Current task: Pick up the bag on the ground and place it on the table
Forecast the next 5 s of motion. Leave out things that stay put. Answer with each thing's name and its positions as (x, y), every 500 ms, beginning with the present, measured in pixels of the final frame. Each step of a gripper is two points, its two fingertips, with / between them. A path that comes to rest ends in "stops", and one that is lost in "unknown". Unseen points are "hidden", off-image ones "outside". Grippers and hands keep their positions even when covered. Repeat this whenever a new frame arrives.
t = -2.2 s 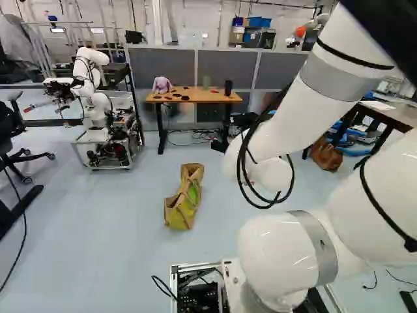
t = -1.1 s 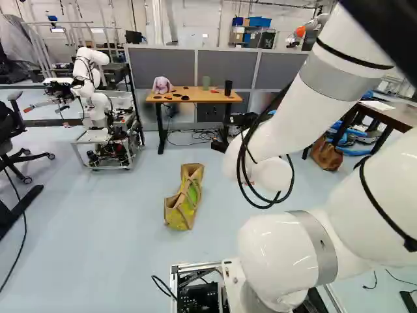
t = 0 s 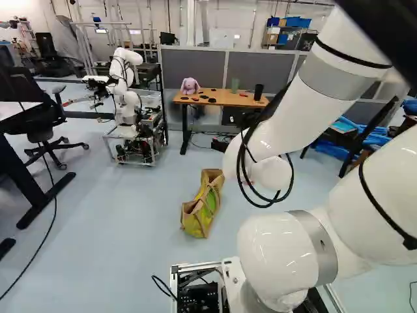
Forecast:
tan and yellow tote bag: (203, 205) (203, 210) (206, 216) (210, 222) (212, 224) stops
robot's right gripper: (215, 140)/(244, 139) (215, 140)/(244, 139) (215, 140)/(244, 139) (215, 140)/(244, 139) (215, 140)/(243, 139) (209, 145)/(236, 144) (204, 155)/(230, 154) (203, 167)/(228, 166) (203, 178)/(228, 180) (204, 181)/(229, 183) (205, 183)/(229, 186)

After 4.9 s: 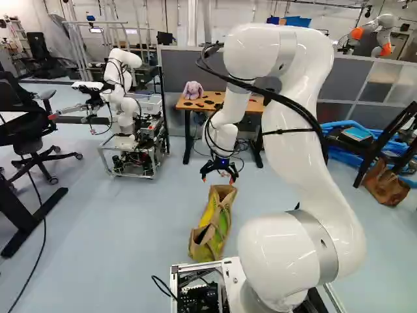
robot's right gripper: (205, 182)/(229, 185) (205, 187)/(229, 190) (206, 189)/(227, 197) (206, 192)/(226, 202) (206, 197)/(226, 206) (205, 201)/(225, 210) (205, 205)/(224, 214) (205, 208)/(224, 217) (205, 212)/(223, 221) (205, 215)/(223, 224) (204, 218)/(222, 228)

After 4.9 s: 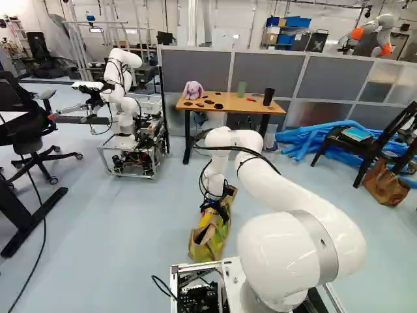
tan and yellow tote bag: (212, 225) (212, 226) (213, 225) (214, 223) (214, 221) (215, 218) (215, 214) (216, 210) (217, 205) (219, 200) (220, 194)
robot's right gripper: (204, 218)/(222, 227) (208, 223)/(217, 227) (213, 223)/(213, 224) (213, 220)/(214, 220) (213, 217)/(214, 217) (214, 213)/(214, 213) (214, 209)/(215, 210) (215, 206)/(216, 206) (217, 201)/(217, 201) (218, 196)/(219, 196) (220, 190)/(221, 190)

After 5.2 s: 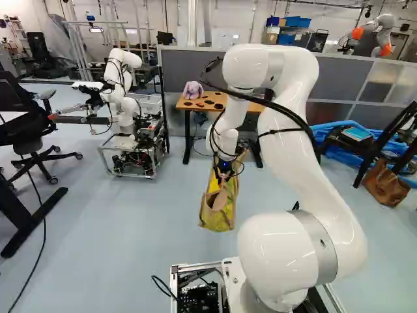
tan and yellow tote bag: (221, 192) (223, 185) (225, 179) (226, 173) (228, 167) (229, 160) (229, 154) (230, 149) (233, 146) (239, 146) (246, 148)
robot's right gripper: (221, 188)/(222, 188) (223, 182)/(223, 182) (224, 176)/(225, 176) (226, 170)/(227, 170) (228, 163)/(229, 164) (228, 156)/(229, 156) (229, 150)/(229, 150) (229, 144)/(230, 145) (233, 143)/(234, 143) (238, 141)/(239, 141) (244, 143)/(245, 143)

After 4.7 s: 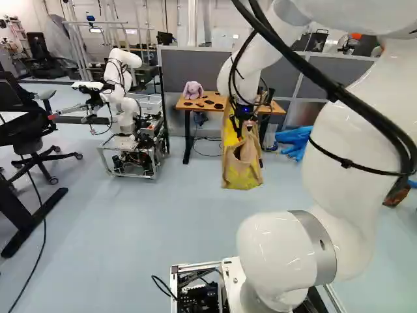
tan and yellow tote bag: (242, 145) (248, 149) (254, 151) (261, 147) (270, 143) (281, 136) (292, 130) (293, 130) (291, 130) (283, 125) (275, 120)
robot's right gripper: (240, 141)/(242, 141) (246, 144)/(247, 144) (252, 144)/(253, 143) (260, 139)/(261, 139) (268, 133)/(269, 133) (277, 125)/(278, 124) (284, 119)/(286, 119) (285, 119)/(286, 119) (282, 120)/(284, 120) (276, 120)/(278, 120) (271, 114)/(273, 114)

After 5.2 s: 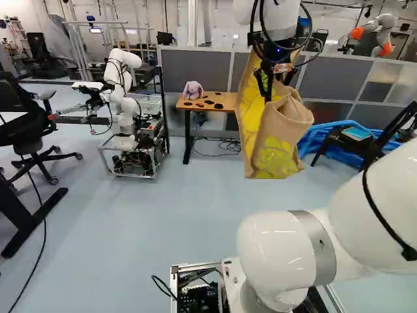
tan and yellow tote bag: (272, 117) (266, 114) stops

